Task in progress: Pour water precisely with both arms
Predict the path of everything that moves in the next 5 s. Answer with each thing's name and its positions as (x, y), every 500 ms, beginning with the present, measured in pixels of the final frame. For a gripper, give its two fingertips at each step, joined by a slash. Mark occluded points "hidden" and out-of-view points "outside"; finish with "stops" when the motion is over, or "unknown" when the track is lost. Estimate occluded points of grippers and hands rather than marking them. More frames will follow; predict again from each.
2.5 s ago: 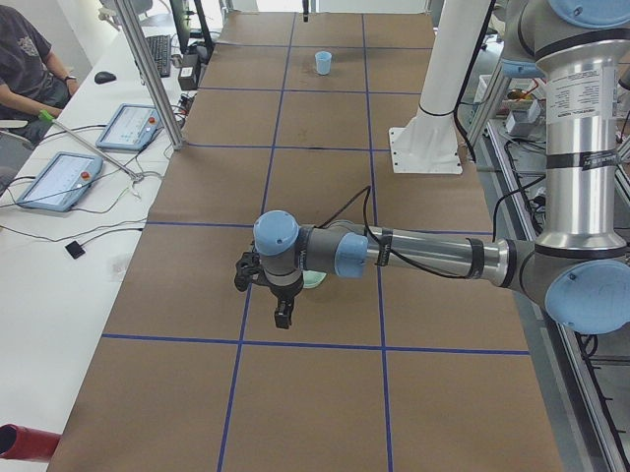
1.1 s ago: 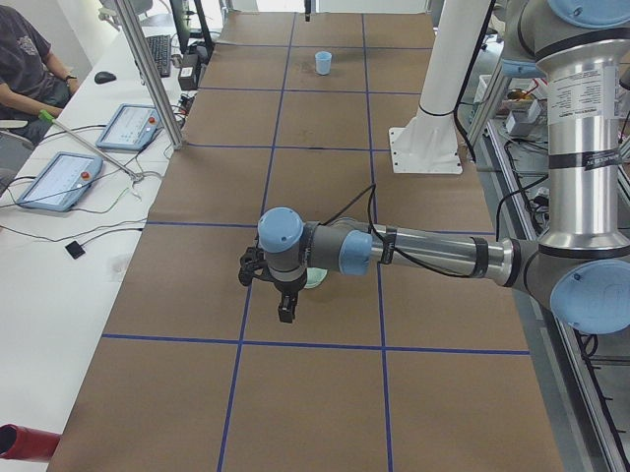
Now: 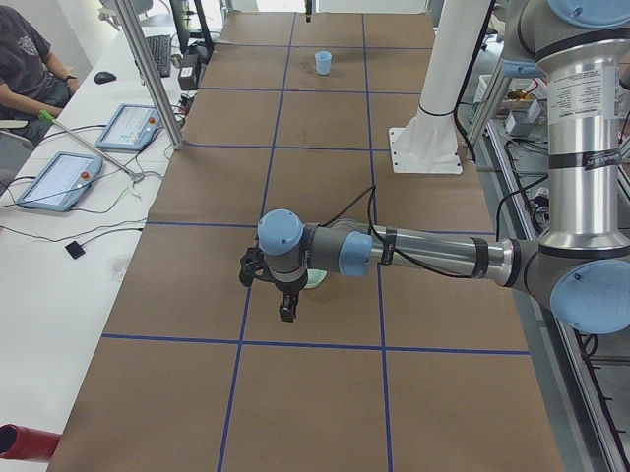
light green bowl: (311, 274) (311, 274) (311, 274) (311, 274) hidden hidden hidden hidden (299, 203) (303, 183) (307, 164)
robot's left gripper: (292, 315)/(299, 282) (292, 314)/(299, 282) (292, 313)/(299, 281) (294, 298)/(300, 268) (298, 296)/(302, 267) (304, 301)/(310, 274) (307, 304)/(312, 279) (307, 287)/(308, 281) (296, 229)/(296, 228) (304, 174)/(304, 173) (314, 153)/(314, 153)
robot's right gripper: (310, 22)/(309, 14) (310, 22)/(309, 15) (311, 23)/(310, 15) (312, 26)/(310, 19) (313, 40)/(309, 33) stops

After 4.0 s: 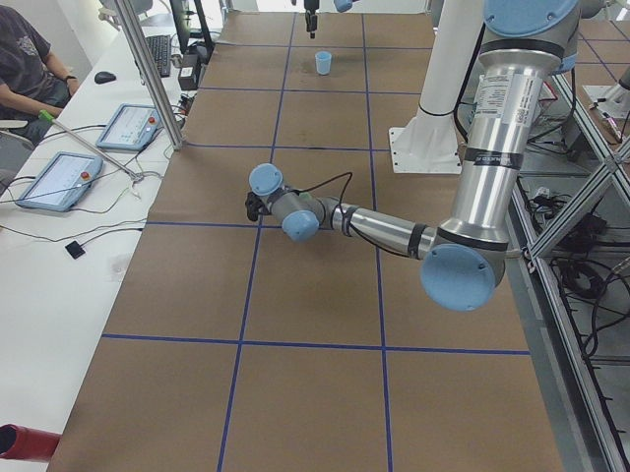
light green bowl: (299, 204) (303, 184) (307, 164) (311, 144) stops
robot's left gripper: (296, 230)/(296, 229) (304, 174)/(304, 174) (314, 153)/(314, 153) (315, 152)/(315, 149) (315, 150)/(312, 133) stops
robot's right gripper: (314, 39)/(310, 33) (314, 37)/(311, 31) (315, 37)/(311, 31) (315, 37)/(311, 31) (315, 39)/(309, 34) (324, 43)/(318, 38) (332, 46)/(324, 40) (336, 54)/(329, 47) (337, 60)/(330, 53) (336, 66)/(329, 58) (331, 68)/(324, 60)

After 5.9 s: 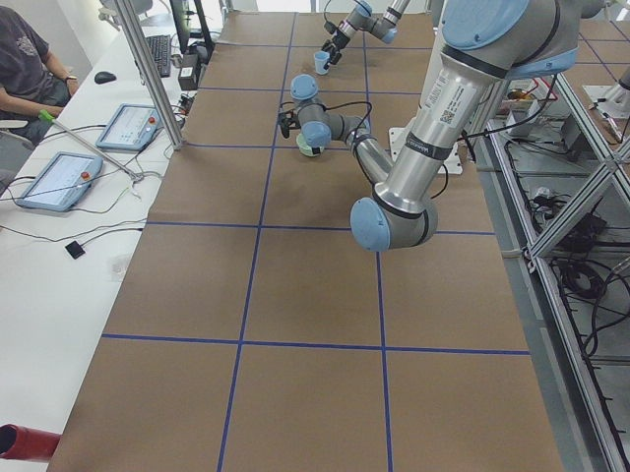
light blue cup: (322, 63) (321, 63) (319, 64) (314, 71) (305, 85) (303, 94) (302, 103) (305, 104) (307, 105) (309, 107) (308, 113)
robot's left gripper: (316, 153)/(312, 133) (317, 152)/(313, 132) (317, 153)/(313, 133) (314, 154)/(309, 133) (306, 161)/(301, 140) (296, 172)/(293, 151) (294, 178)/(290, 157) (294, 186)/(290, 165) (293, 194)/(289, 172) stops
robot's right gripper: (325, 68)/(320, 60) (325, 69)/(320, 62) (324, 67)/(319, 61) (318, 75)/(313, 69) (308, 93)/(302, 87) (303, 105)/(299, 98) (306, 113)/(301, 103) (310, 115)/(301, 104) stops

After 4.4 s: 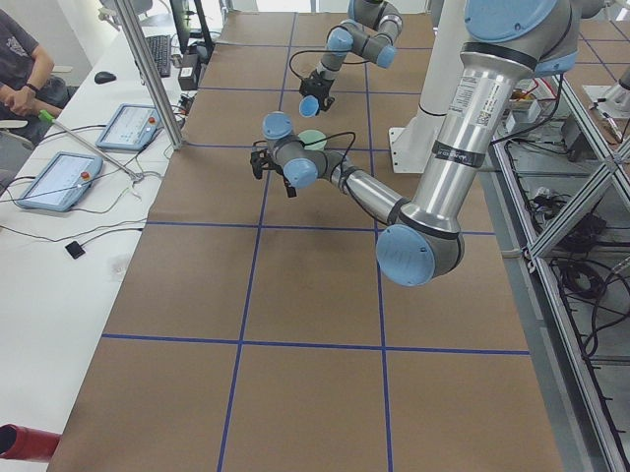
light blue cup: (309, 106) (308, 112) (307, 115) (307, 114) (307, 113) (306, 112) (305, 111) (304, 110) (303, 94) (301, 73) (298, 56)
robot's right gripper: (317, 112)/(303, 104) (315, 112)/(300, 107) (313, 113)/(299, 111) (311, 115)/(296, 113) (312, 109)/(297, 110) (311, 102)/(296, 104) (311, 102)/(296, 105) (310, 107)/(295, 106) (313, 100)/(299, 92) (309, 82)/(298, 72) (304, 65)/(297, 55)

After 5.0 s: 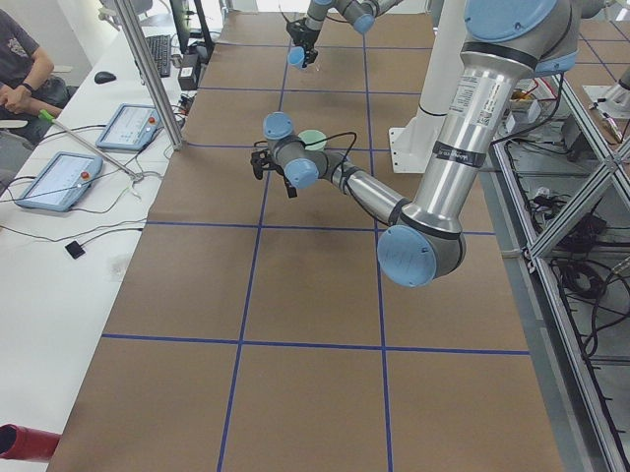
light blue cup: (297, 57) (300, 45) (305, 45) (310, 46) (315, 46) (320, 48) (321, 51) (321, 54) (321, 57) stops
robot's right gripper: (305, 66)/(297, 56) (306, 53)/(301, 44) (309, 50)/(306, 45) (313, 48)/(311, 42) (318, 52)/(315, 45) (323, 54)/(320, 47) (324, 57)/(321, 49) (323, 58)/(321, 51) (323, 62)/(321, 55) stops

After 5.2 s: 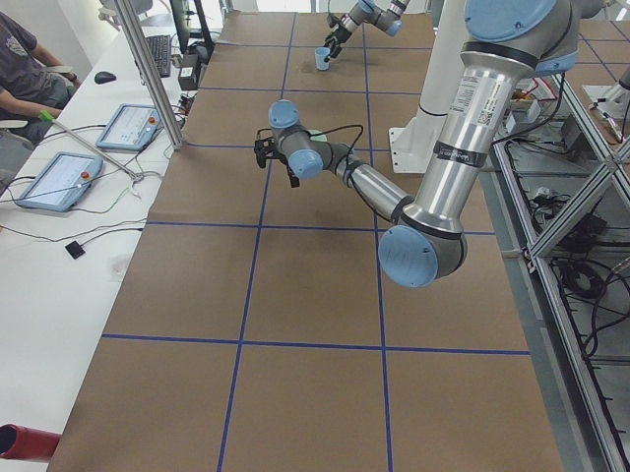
light green bowl: (311, 144) (311, 144) (311, 144) hidden hidden (311, 144) (311, 144) (311, 146) (309, 164) (308, 185) (305, 223)
robot's left gripper: (296, 185)/(292, 163) (296, 187)/(293, 165) (297, 187)/(294, 165) (301, 179)/(298, 157) (312, 160)/(309, 140) (314, 152)/(311, 135) (315, 158)/(313, 143) (316, 153)/(315, 151) (313, 150)/(313, 149) (310, 195)/(310, 194) (302, 248)/(302, 247)
robot's right gripper: (326, 61)/(323, 52) (330, 55)/(326, 46) (333, 48)/(329, 40) (331, 45)/(327, 37) (320, 37)/(317, 30) (311, 27)/(308, 20) (310, 22)/(307, 15) stops

